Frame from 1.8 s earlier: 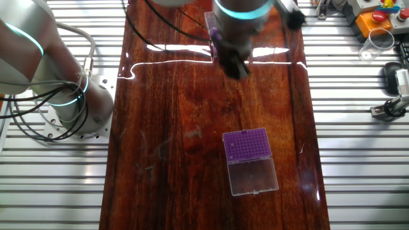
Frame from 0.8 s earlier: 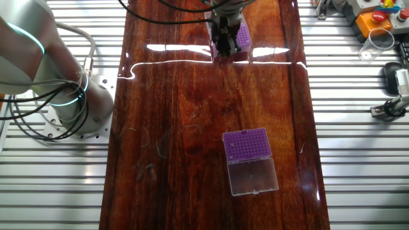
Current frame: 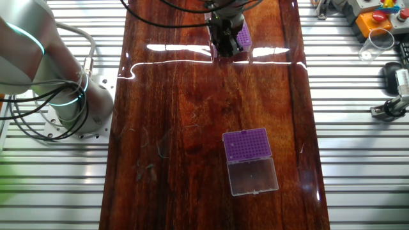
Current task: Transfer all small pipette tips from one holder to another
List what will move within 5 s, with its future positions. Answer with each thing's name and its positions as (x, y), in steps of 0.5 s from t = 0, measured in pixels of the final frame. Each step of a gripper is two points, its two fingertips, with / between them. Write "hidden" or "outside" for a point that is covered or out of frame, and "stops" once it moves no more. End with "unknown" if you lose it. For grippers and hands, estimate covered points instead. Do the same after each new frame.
gripper: (221, 56)/(221, 56) (214, 38)/(215, 39) (215, 27)/(215, 28) (215, 22)/(216, 23) (216, 22)/(216, 22) (217, 23)/(217, 24) (216, 23)/(217, 24) (215, 24)/(216, 24) stops

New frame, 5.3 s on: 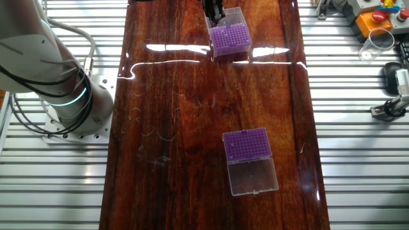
small clear pipette tip: (215, 30) (215, 30) (215, 30) (215, 32) (214, 36) (212, 40) (212, 43) (211, 45) (210, 48) (213, 67) (217, 86)
gripper: (213, 25)/(213, 26) (213, 25)/(213, 26) (213, 26)/(213, 26) (213, 27)/(213, 28) (213, 26)/(214, 29) (212, 35)/(213, 36) (207, 42)/(207, 42) (207, 42)/(207, 42) (208, 43)/(208, 43) (208, 64)/(208, 64) (212, 85)/(212, 85)

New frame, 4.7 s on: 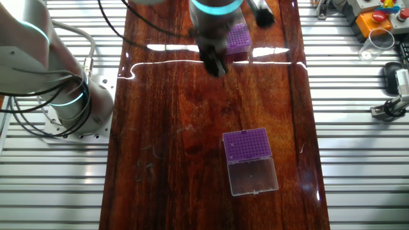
small clear pipette tip: (215, 79) (219, 90) (218, 105) (227, 138) (231, 147) (234, 149) (237, 156) (240, 162) (237, 160) (235, 159) (233, 159)
gripper: (211, 75)/(211, 75) (212, 85)/(212, 85) (213, 91)/(213, 91) (224, 126)/(224, 126) (225, 133)/(229, 139) (224, 131)/(228, 137) (230, 138)/(234, 145) (233, 144)/(236, 151) stops

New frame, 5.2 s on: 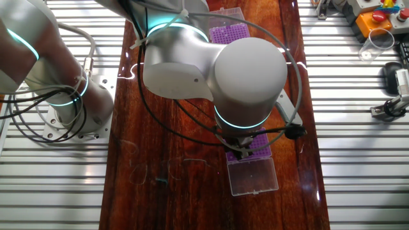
gripper: (231, 143)/(234, 149) (232, 142)/(235, 148) (233, 145)/(234, 146) (234, 139)/(234, 140) (235, 115)/(235, 116) (235, 112)/(235, 113) (234, 108)/(235, 109) (229, 75)/(229, 76) (229, 72)/(229, 72) (221, 50)/(221, 51) (221, 44)/(221, 45)

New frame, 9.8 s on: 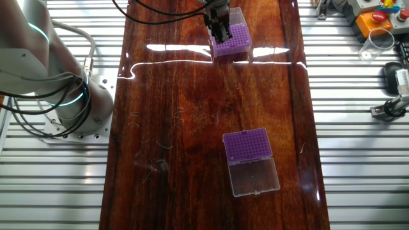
gripper: (218, 41)/(219, 42) (218, 41)/(218, 42) (216, 41)/(217, 42) (216, 41)/(217, 42) (217, 41)/(217, 42) (217, 41)/(217, 42) (217, 41)/(217, 42) (218, 41)/(218, 42) (217, 43)/(218, 44) (217, 42)/(218, 45) (216, 49)/(219, 54)

